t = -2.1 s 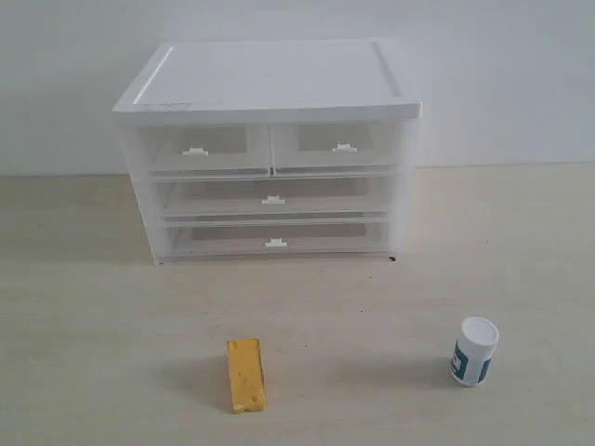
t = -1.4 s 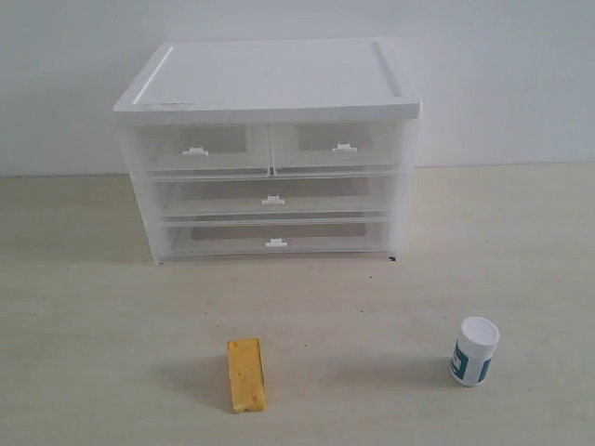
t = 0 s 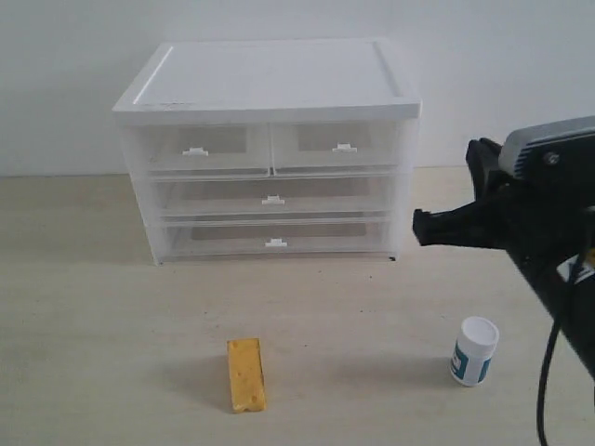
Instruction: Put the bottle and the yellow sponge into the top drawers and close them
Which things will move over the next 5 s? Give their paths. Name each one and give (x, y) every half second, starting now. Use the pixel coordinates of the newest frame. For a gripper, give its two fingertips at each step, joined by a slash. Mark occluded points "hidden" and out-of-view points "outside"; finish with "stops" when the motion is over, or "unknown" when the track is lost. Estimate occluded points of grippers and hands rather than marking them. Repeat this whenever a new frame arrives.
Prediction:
small clear plastic drawer: (335, 145) (335, 145) (335, 145) (335, 145) (335, 145) (335, 146) (339, 152) (346, 165) (346, 176) stops
robot's right gripper: (472, 154)/(473, 154) (381, 166)/(382, 166) (332, 181)/(384, 173) (318, 156)/(367, 151) (321, 154)/(370, 150) (337, 150)/(362, 149) (333, 155)/(358, 153) (338, 185)/(366, 182) (334, 203)/(363, 200) (301, 248)/(383, 231) (307, 286)/(309, 285)

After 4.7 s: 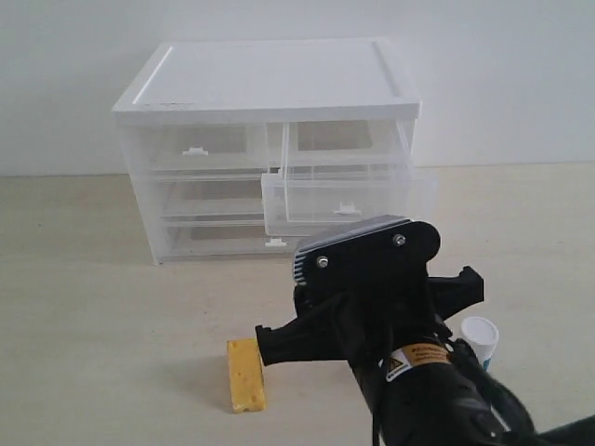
white bottle with teal label: (474, 351) hidden hidden (474, 351) (474, 351) (474, 351) (474, 351) (474, 351) (481, 346) (490, 351) (519, 334)
robot's right gripper: (311, 266)/(372, 247) (303, 327)/(304, 326) (329, 427)/(330, 426) (506, 360)/(507, 359) (500, 317)/(520, 293) (452, 348)/(487, 301) (452, 360)/(483, 313) (449, 358)/(480, 311) (458, 347)/(474, 322) (464, 354)/(478, 331) (492, 334)/(505, 307)

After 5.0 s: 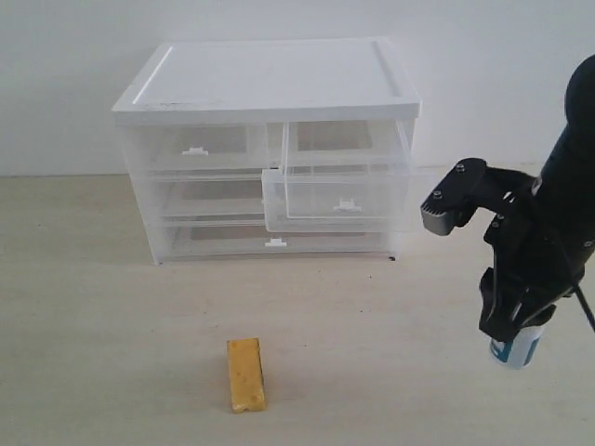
white bottle with teal label: (519, 334) (539, 192) (455, 88) (418, 122) (381, 155) (344, 189) (348, 190) stops
robot's right gripper: (492, 334)/(505, 307) (510, 183)/(525, 153) (427, 74)/(440, 41) (317, 83)/(327, 55) (312, 129)/(322, 108) (310, 137)/(332, 101) (344, 76)/(364, 63) (392, 59)/(393, 59) (473, 144)/(474, 144) (456, 153)/(457, 153) (357, 212)/(358, 211)

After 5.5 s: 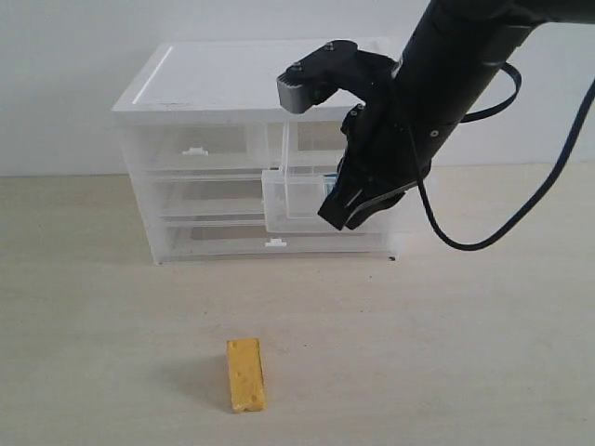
white bottle with teal label: (351, 190) (351, 190) (349, 188) (347, 185) (347, 186) (348, 189) (348, 189) (352, 192) (352, 194) (351, 192) (347, 168)
small clear plastic drawer: (345, 177) (345, 177) (343, 176) (342, 173) (342, 175) (342, 177) (342, 177) (347, 179) (348, 180) (347, 178) (343, 164)
robot's right gripper: (346, 220)/(347, 219) (341, 203)/(342, 203) (339, 202)/(340, 202) (346, 193)/(346, 193) (330, 228)/(330, 227) (292, 195)/(300, 144) (299, 208)/(303, 168) (316, 196)/(315, 192) (313, 199)/(313, 195) (314, 195)/(313, 191) (310, 161)/(309, 157)

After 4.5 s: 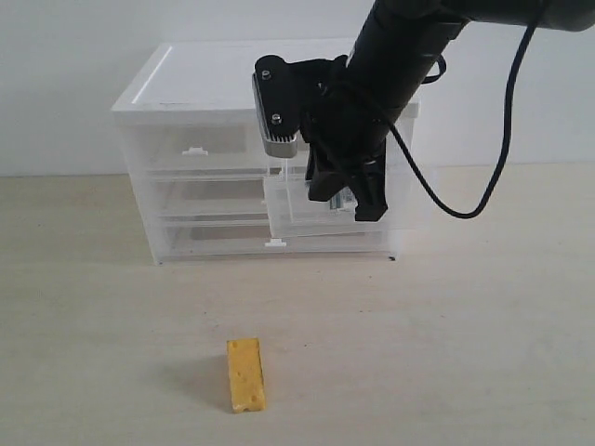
white bottle with teal label: (351, 192) (347, 168) (346, 164) (346, 164) (346, 162) (345, 151) (345, 141) stops
small clear plastic drawer: (347, 178) (343, 164) (342, 161) (342, 161) (342, 159) (338, 153) (335, 146) stops
robot's right gripper: (314, 195)/(313, 191) (310, 161)/(309, 157) (304, 167)/(296, 115) (336, 158)/(341, 144) (376, 175)/(376, 173) (366, 138)/(367, 136) (406, 141)/(407, 140) (510, 137)/(512, 136) outside outside outside

